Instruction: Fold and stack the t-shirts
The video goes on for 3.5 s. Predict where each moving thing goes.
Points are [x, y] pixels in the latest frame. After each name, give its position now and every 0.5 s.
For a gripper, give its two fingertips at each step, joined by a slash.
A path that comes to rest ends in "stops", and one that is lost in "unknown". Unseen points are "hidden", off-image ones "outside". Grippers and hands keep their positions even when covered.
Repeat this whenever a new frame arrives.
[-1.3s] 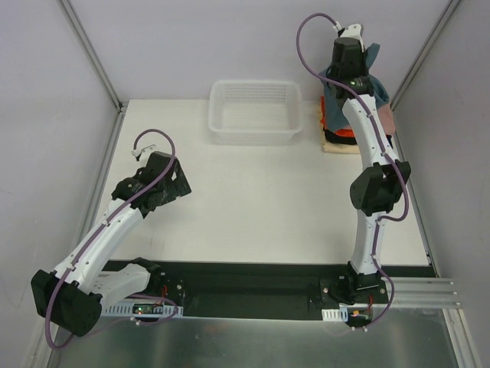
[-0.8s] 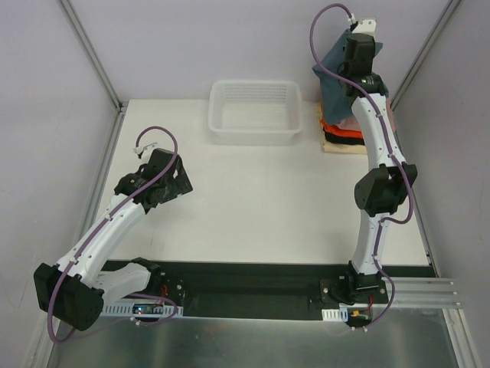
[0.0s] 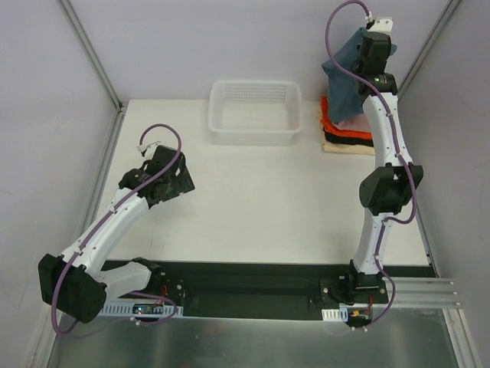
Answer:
blue t-shirt: [355, 76] [358, 87] [362, 99] [364, 103] stops
robot's left gripper: [159, 197]/[186, 186] [162, 190]/[189, 181] [165, 186]/[193, 177] [167, 182]/[194, 174] [167, 184]/[195, 177] [166, 183]/[193, 175] [162, 186]/[189, 174] [167, 213]/[192, 201]
robot's right gripper: [374, 66]/[375, 66] [371, 83]/[373, 83] [374, 90]/[395, 94] [366, 89]/[392, 92] [349, 119]/[373, 117] [344, 121]/[367, 118] [354, 136]/[381, 142] [341, 195]/[364, 207]

